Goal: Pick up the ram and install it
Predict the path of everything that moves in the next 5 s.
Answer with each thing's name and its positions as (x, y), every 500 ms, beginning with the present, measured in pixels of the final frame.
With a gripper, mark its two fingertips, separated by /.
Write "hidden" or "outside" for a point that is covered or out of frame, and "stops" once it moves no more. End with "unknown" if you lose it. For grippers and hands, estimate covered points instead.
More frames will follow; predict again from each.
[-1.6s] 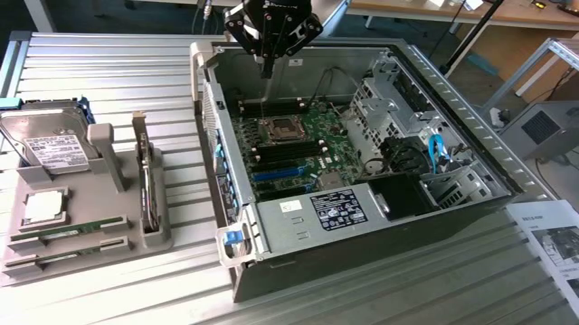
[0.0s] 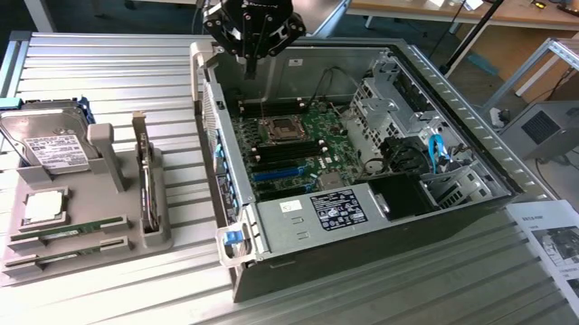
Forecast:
gripper: (250, 79)/(249, 79) (245, 79)/(244, 79) (241, 79)/(241, 79) (238, 80)/(237, 80) (233, 80)/(233, 80) (229, 80)/(228, 80) (223, 81)/(222, 81) (215, 81)/(215, 81) (207, 82)/(207, 82) (199, 83)/(199, 83) (193, 83)/(192, 83)

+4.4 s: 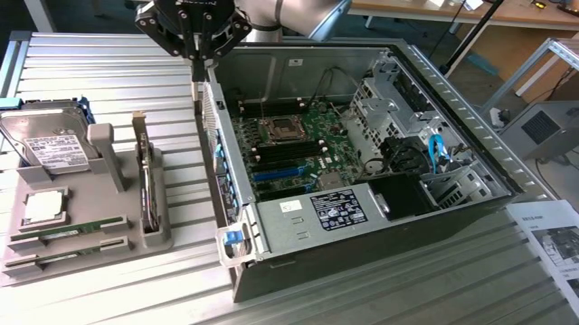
gripper: (201, 82)/(201, 82) (194, 83)/(194, 83) (187, 83)/(187, 83) (179, 84)/(178, 84) (171, 85)/(170, 85) (158, 86)/(158, 86) (148, 86)/(148, 86) (139, 87)/(138, 87) (129, 88)/(128, 88) (118, 89)/(118, 89) (109, 89)/(108, 90)

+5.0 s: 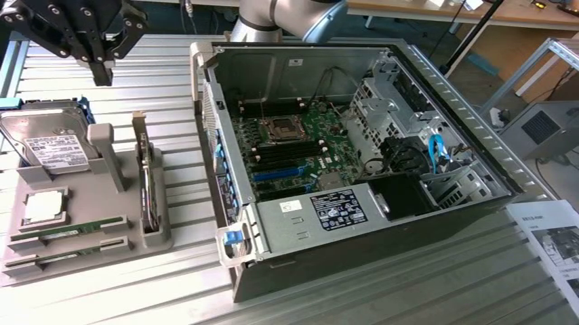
gripper: (109, 89)/(108, 90) (99, 90)/(99, 90) (90, 91)/(89, 91) (79, 92)/(79, 92) (70, 92)/(69, 92) (70, 92)/(69, 92) (69, 93)/(69, 93) (69, 99)/(68, 99) (68, 105)/(68, 105) (68, 109)/(67, 109) (67, 114)/(67, 114)

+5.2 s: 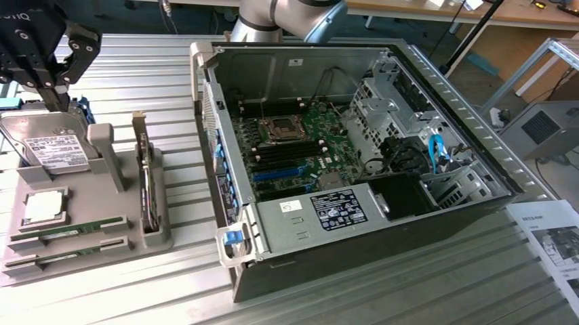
gripper: (67, 116)/(67, 116) (67, 120)/(66, 120) (66, 125)/(66, 125) (66, 130)/(65, 130) (66, 130)/(65, 130) (66, 130)/(65, 130) (65, 131)/(64, 131) (63, 131)/(62, 132) stops

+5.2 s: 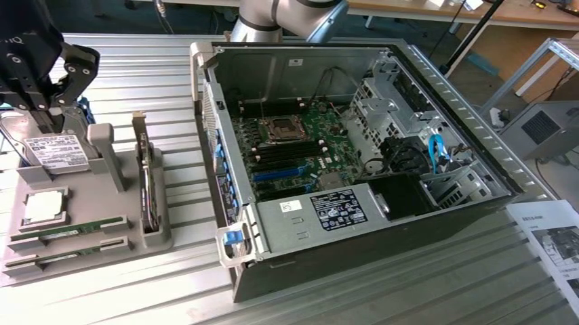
gripper: (62, 137)/(61, 137) (61, 142)/(61, 142) (61, 146)/(61, 146) (62, 150)/(62, 150) (64, 158)/(63, 158) (65, 163)/(65, 163) (66, 168)/(66, 168) (67, 172)/(67, 172) stops

